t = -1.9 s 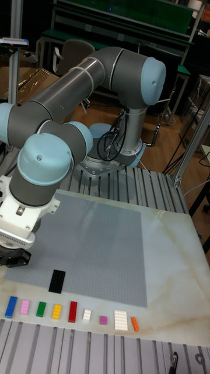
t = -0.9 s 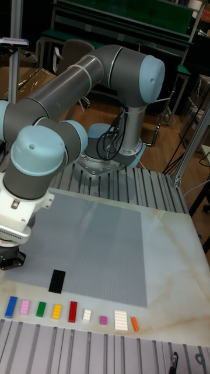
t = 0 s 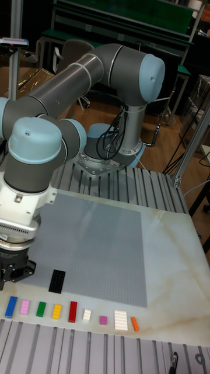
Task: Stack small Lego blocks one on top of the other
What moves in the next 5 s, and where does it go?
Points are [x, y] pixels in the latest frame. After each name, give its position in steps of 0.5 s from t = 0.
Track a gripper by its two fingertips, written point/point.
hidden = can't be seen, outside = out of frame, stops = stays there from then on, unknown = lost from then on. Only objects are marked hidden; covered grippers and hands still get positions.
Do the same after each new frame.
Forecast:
black two-finger gripper: [0, 290]/[1, 290] [2, 295]/[5, 296] [1, 296]/[9, 297] [0, 296]/[13, 298] [0, 300]/[14, 302] [0, 304]/[15, 305] [0, 308]/[16, 309] stops

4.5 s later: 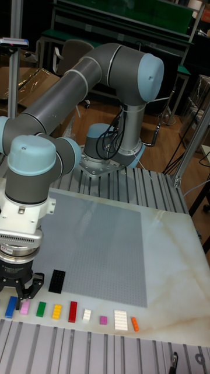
blue Lego brick: [11, 307] [11, 307] [11, 307] [11, 307] [11, 307] [11, 308] [12, 309] [12, 309] [10, 306] [15, 300] [30, 292]
black two-finger gripper: [0, 307]/[18, 309] [0, 306]/[17, 308] [0, 305]/[17, 307] [2, 305]/[17, 307] [6, 306]/[17, 307] [7, 307]/[17, 308] [7, 308]/[18, 309] [7, 307]/[17, 309] [6, 304]/[16, 306] [11, 299]/[20, 301] [25, 291]/[35, 293]

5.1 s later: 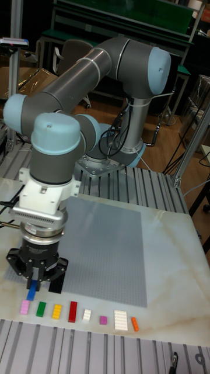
blue Lego brick: [32, 290] [44, 286] [55, 282] [58, 281] stops
black two-finger gripper: [28, 289]/[37, 291] [40, 286]/[49, 288] [51, 283]/[60, 284] [53, 282]/[62, 284] stops

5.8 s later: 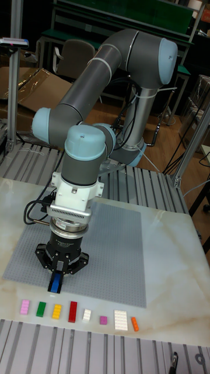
black two-finger gripper: [51, 284]/[60, 286] [51, 285]/[60, 286] [51, 285]/[61, 286] [50, 285]/[61, 286] [50, 285]/[62, 286] [51, 286]/[63, 287] [51, 287]/[64, 288] [52, 287]/[64, 288] [53, 285]/[61, 287] [53, 285]/[59, 286] [54, 286]/[58, 286]

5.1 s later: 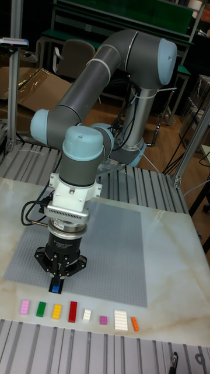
blue Lego brick: [57, 283] [57, 279] [57, 277] stops
light pink Lego brick: [25, 307] [25, 307] [25, 307] [25, 307] [25, 307] [25, 307] [25, 307] [25, 307] [25, 307] [25, 307] [30, 302]
black Lego plate: [57, 282] [57, 278] stops
black two-finger gripper: [54, 286]/[57, 286] [54, 279]/[57, 280] [49, 281]/[52, 282] [40, 289]/[43, 290] [32, 298]/[39, 299] [22, 303]/[41, 304] [18, 307]/[35, 308] [16, 309]/[32, 310] [17, 310]/[31, 311] [18, 311]/[30, 312] [24, 306]/[35, 308]

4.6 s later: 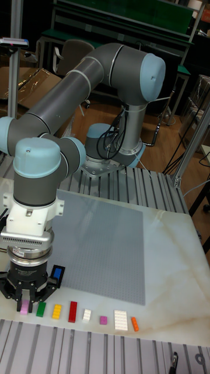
light pink Lego brick: [25, 307] [31, 301] [38, 295] [44, 288] [50, 281] [56, 275] [56, 274] [56, 273] [56, 274] [54, 275] [53, 276]
black two-finger gripper: [19, 311]/[30, 312] [26, 305]/[36, 306] [33, 299]/[42, 301] [39, 292]/[48, 294] [45, 285]/[54, 287] [51, 278]/[60, 280] [51, 278]/[60, 280] [52, 277]/[61, 279] [51, 277]/[60, 279] [50, 278]/[59, 280] [49, 279]/[58, 281]

